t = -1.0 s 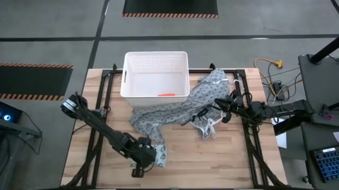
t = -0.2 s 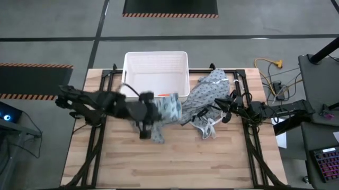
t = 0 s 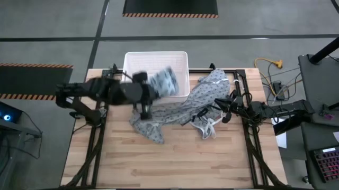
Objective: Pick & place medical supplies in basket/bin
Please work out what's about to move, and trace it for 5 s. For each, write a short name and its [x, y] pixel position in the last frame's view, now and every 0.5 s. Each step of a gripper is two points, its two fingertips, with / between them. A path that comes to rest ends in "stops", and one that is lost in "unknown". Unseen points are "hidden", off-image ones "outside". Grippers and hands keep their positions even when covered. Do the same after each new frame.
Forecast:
light blue patterned pouch: [161, 85] [154, 64] [151, 61] [159, 78] [163, 84] stops
robot's left gripper: [159, 94]/[159, 94] [152, 65]/[152, 65] [152, 65]/[152, 65] [152, 64]/[154, 68] [163, 63]/[164, 69] [144, 94]/[144, 97] [132, 107]/[132, 108] stops
robot's right gripper: [214, 100]/[215, 99] [214, 100]/[214, 99] [214, 100]/[215, 99] [214, 100]/[215, 99] [215, 98]/[216, 97] [215, 98]/[216, 97] [214, 101]/[214, 100] [212, 108]/[212, 107] [212, 117]/[212, 116] stops

